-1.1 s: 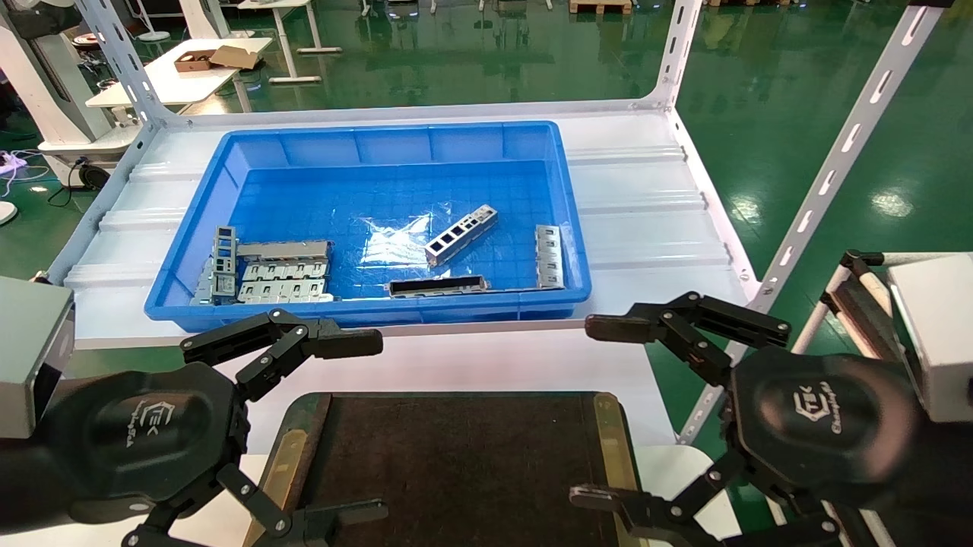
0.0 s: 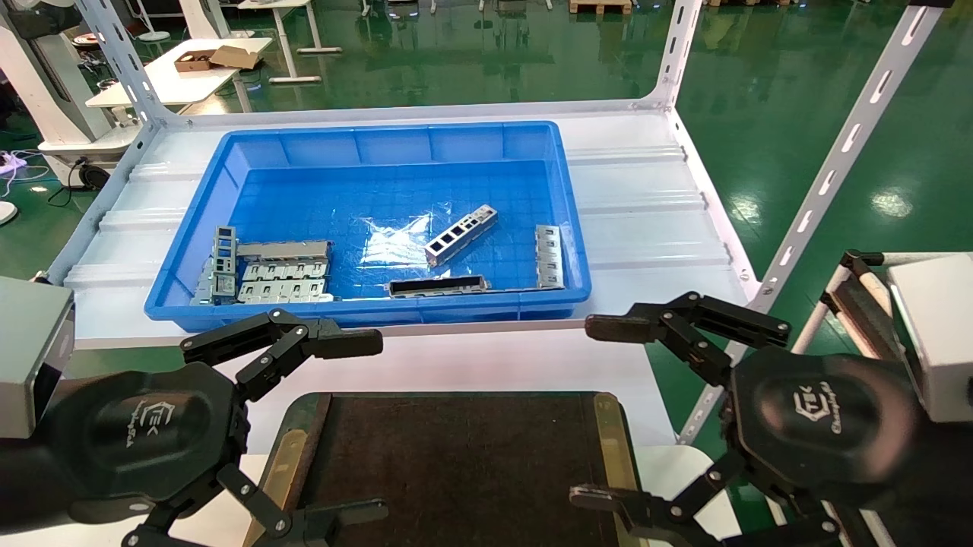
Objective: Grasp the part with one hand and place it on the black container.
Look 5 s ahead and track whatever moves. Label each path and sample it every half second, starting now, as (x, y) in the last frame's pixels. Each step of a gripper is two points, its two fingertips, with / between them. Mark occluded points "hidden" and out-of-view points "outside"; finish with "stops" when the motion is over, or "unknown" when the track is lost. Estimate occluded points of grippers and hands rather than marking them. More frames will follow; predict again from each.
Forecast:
perforated silver metal bracket: (461, 236) (461, 236) (461, 236) (461, 236) (461, 236) (461, 235) (461, 234) (458, 223) (469, 191) (496, 200) (508, 286)
robot's left gripper: (326, 487)/(333, 348) (364, 407)/(354, 297) (425, 250)/(391, 187) (468, 194)/(428, 153) (472, 224)/(432, 189) (460, 240)/(421, 210) (454, 244)/(422, 222) (447, 235)/(432, 225) (452, 191)/(443, 185) (465, 179)/(457, 170) (457, 242)/(451, 230)
robot's right gripper: (593, 472)/(600, 342) (593, 472)/(600, 342) (593, 472)/(600, 342) (593, 472)/(600, 342) (593, 472)/(600, 342) (591, 469)/(598, 344) (580, 450)/(587, 356) (571, 419)/(575, 379) (570, 403)/(571, 393) stops

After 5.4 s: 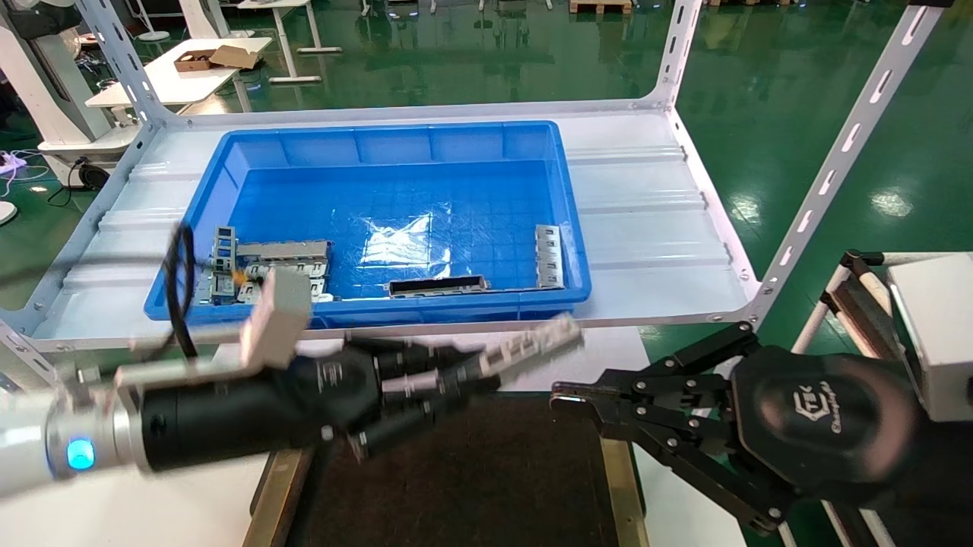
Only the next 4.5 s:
perforated silver metal bracket: (518, 354) (500, 451) (482, 441) (472, 438) (463, 436) (457, 443) stops
robot's left gripper: (460, 369)/(454, 355) (471, 460)/(462, 450) (471, 456)/(461, 453) (463, 446)/(453, 445) (456, 451)/(446, 452) (450, 457)/(440, 459) (458, 445)/(443, 446) (458, 437)/(427, 431) (433, 461)/(396, 431) (383, 467)/(355, 415)
robot's right gripper: (570, 401)/(570, 395) (570, 401)/(570, 395) (570, 401)/(570, 395) (570, 401)/(570, 395) (570, 401)/(570, 395) (570, 401)/(570, 395) (570, 407)/(572, 389) (574, 433)/(579, 368) (585, 460)/(593, 349) (592, 471)/(599, 343)

